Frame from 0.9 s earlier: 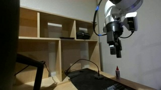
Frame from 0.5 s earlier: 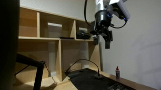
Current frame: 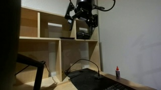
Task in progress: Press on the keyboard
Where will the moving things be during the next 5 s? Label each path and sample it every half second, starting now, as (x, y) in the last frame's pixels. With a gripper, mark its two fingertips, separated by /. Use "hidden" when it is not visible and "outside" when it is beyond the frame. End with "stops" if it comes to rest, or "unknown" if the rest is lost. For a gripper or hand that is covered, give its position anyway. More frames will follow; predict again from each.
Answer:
gripper: (89, 35)/(71, 30) (92, 35)/(73, 32) (95, 31)/(73, 31) (98, 36)/(79, 36) (121, 42)/(105, 43) (130, 50)/(113, 51) (158, 66)/(137, 67) (154, 68)/(135, 68) (156, 89)/(139, 85) outside/(140, 88) outside

